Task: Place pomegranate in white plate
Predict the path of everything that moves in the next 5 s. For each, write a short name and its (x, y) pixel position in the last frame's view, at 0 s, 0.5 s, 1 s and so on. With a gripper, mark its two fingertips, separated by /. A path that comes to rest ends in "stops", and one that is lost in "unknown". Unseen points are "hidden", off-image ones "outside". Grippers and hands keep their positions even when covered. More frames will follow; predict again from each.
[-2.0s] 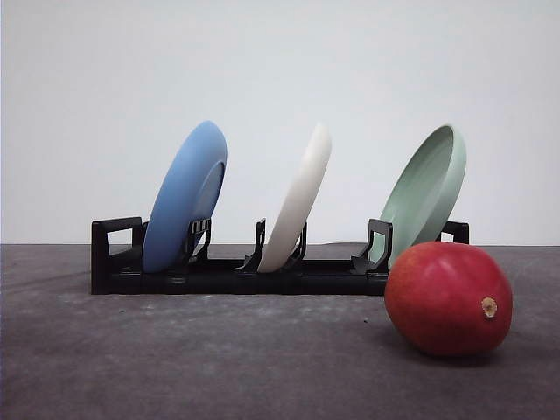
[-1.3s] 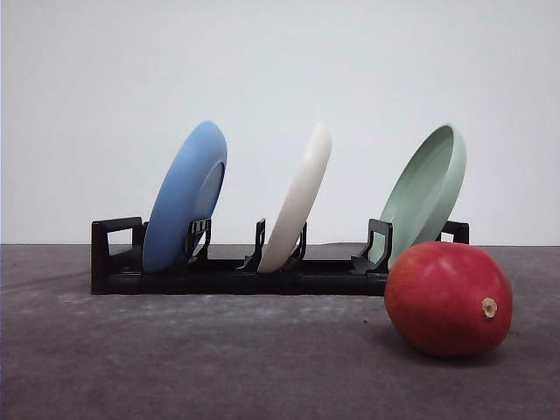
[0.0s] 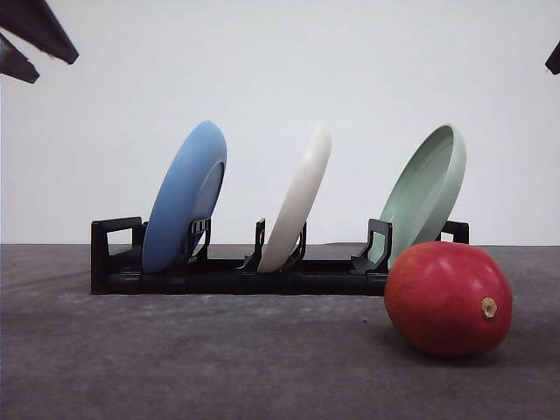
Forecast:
white plate: (297, 199) (297, 199) (297, 199) (297, 199) (296, 199) (295, 188) (298, 148) (289, 100) (235, 68) (201, 157) (222, 265)
robot's left gripper: (48, 65)/(72, 52) (146, 34)/(167, 24) (257, 92)/(285, 89) (313, 163)/(340, 164) (324, 179)/(332, 180) (330, 175)/(330, 175) (324, 95)/(324, 95) (316, 8)/(317, 7) outside (210, 103)/(210, 103) (212, 283)/(212, 284)
robot's right gripper: (548, 70)/outside outside stops

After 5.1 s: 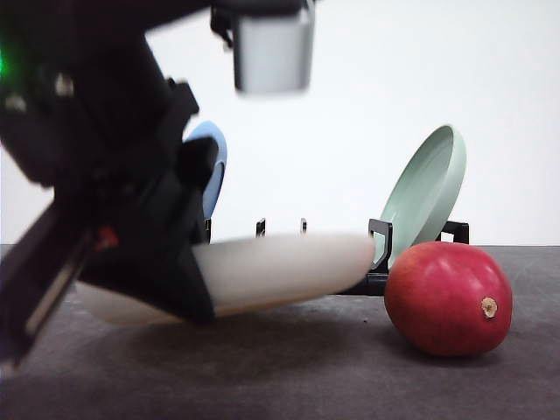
white plate: (226, 280) (225, 299) (225, 320) (225, 337) stops
red pomegranate: (448, 298) (448, 298) (448, 298) (448, 298) (448, 298) (448, 298) (448, 299) (452, 292) (430, 252) (315, 221) (238, 272)
robot's left gripper: (208, 303)/(207, 304) (219, 276)/(202, 346) (203, 181)/(234, 162) (59, 82)/(99, 65) outside/(19, 71) stops
robot's right gripper: outside outside outside outside outside (488, 175)/(551, 205) (393, 244)/(473, 267) (399, 314)/(460, 328) (369, 228)/(424, 245) (235, 235)/(289, 254) (185, 291)/(241, 304)

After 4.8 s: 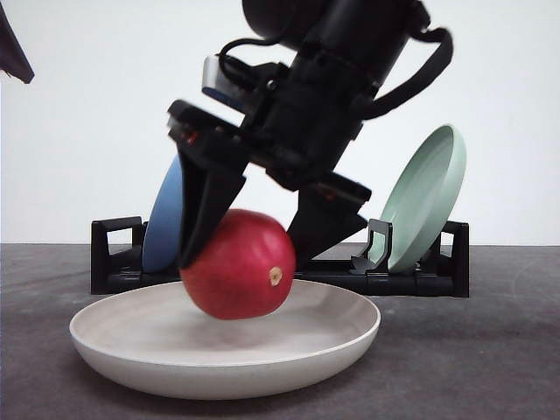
red pomegranate: (238, 264) (237, 287) (236, 291) stops
robot's left gripper: outside/(19, 71) outside/(19, 71) outside/(19, 71) outside/(19, 71) outside/(19, 71) outside outside outside outside outside outside
robot's right gripper: (184, 269)/(240, 284) (174, 293)/(247, 309) (177, 231)/(254, 250) (304, 168)/(366, 197) (458, 154)/(520, 180) (500, 163)/(503, 164) (494, 154)/(497, 155) (494, 154)/(497, 155) (494, 154)/(498, 155) (493, 151)/(496, 152) (495, 149)/(499, 150)

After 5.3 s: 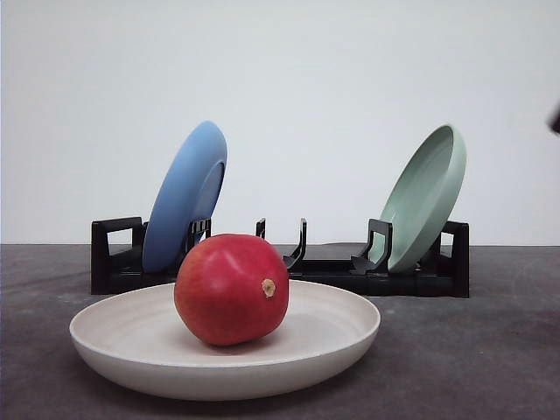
robot's right gripper: (515, 126)/(518, 127) outside outside stops

